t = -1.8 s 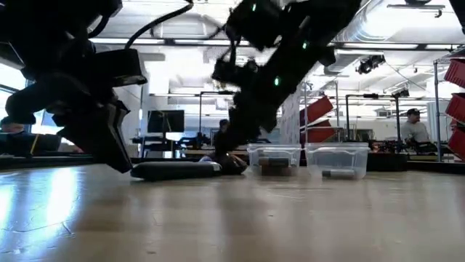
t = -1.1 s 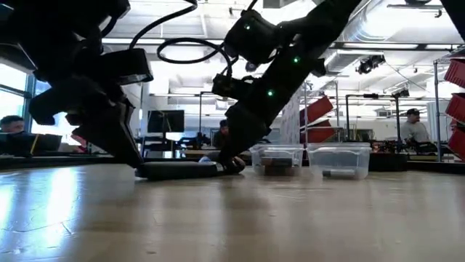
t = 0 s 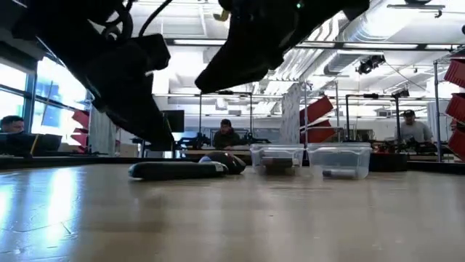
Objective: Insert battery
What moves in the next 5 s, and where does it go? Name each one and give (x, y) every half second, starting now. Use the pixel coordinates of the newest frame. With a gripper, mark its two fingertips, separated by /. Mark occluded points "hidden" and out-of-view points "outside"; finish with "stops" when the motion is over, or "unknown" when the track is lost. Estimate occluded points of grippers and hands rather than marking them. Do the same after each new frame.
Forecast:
black remote control: (178, 170) (178, 170) (178, 163) (182, 118) (200, 56) (205, 38) (209, 3) hidden hidden hidden hidden
left gripper: (164, 150)/(174, 143) (168, 170)/(175, 162) (166, 169)/(171, 162) (166, 129)/(172, 110) (187, 78)/(190, 37) (196, 63)/(197, 17) (195, 31)/(196, 0) outside (206, 0)/(205, 0) (233, 31)/(234, 11) (250, 51)/(253, 19)
right gripper: (203, 92)/(195, 82) (207, 89)/(199, 74) (218, 92)/(208, 78) (223, 85)/(214, 67) (218, 79)/(223, 40) (210, 65)/(220, 20) (201, 37)/(209, 0) outside outside outside outside

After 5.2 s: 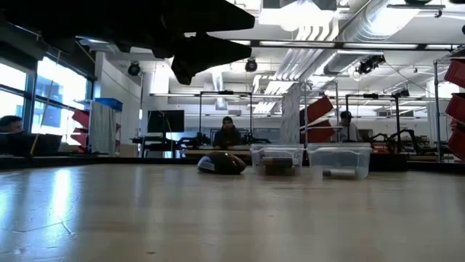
left gripper: (251, 51)/(254, 21) (254, 63)/(258, 37) (256, 67)/(262, 50) (256, 69)/(265, 55) (255, 72)/(264, 61) (257, 66)/(263, 48) (229, 78)/(233, 64) (194, 125)/(200, 121) (193, 159)/(198, 156) (198, 156)/(204, 153) (189, 96)/(196, 92)
right gripper: outside outside outside outside outside outside outside outside (443, 119)/(437, 114) (364, 115)/(359, 109) (267, 99)/(261, 91)

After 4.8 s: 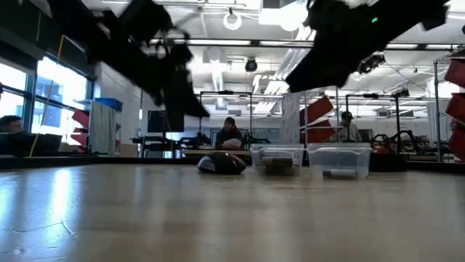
black computer mouse: (222, 163) (222, 163) (222, 163) (222, 163) (222, 163) (222, 163) (222, 163) (222, 163) (231, 164) (237, 164) (242, 164)
clear plastic tub with dark batteries: (277, 159) (277, 159) (277, 159) (307, 160) (356, 162) (408, 162) (428, 163) stops
clear plastic tub with silver battery: (339, 161) (339, 161) (339, 161) (376, 162) (439, 163) hidden hidden hidden hidden hidden hidden
left gripper: (203, 117)/(209, 115) (166, 62)/(173, 55) (159, 45)/(162, 33) (155, 47)/(157, 35) (151, 47)/(152, 33) (149, 45)/(149, 33) (158, 75)/(166, 68) (185, 125)/(195, 124) (205, 158)/(211, 153) (195, 117)/(197, 108) (178, 58)/(177, 45)
right gripper: (291, 92)/(285, 81) (229, 111)/(223, 108) (225, 135)/(219, 134) (259, 149)/(255, 147) (308, 160)/(303, 158) (370, 156)/(365, 153) (342, 111)/(338, 108) (340, 102)/(334, 97) (355, 108)/(352, 98) (357, 84)/(355, 75) (356, 53)/(354, 46)

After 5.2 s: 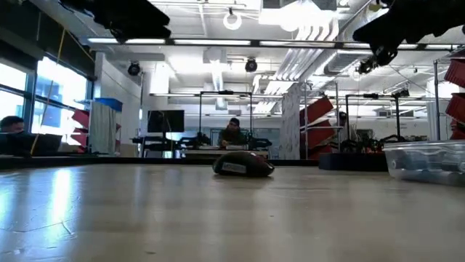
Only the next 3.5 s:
left gripper: (171, 34)/(169, 20) (142, 49)/(139, 36) (116, 33)/(98, 12) (114, 53)/(97, 39) (86, 31)/(89, 21) (108, 41)/(110, 35) stops
right gripper: (355, 40)/(353, 35) (367, 44)/(365, 39) (380, 46)/(378, 41) (376, 55)/(373, 50) (376, 57)/(375, 52) (373, 63)/(371, 57) stops

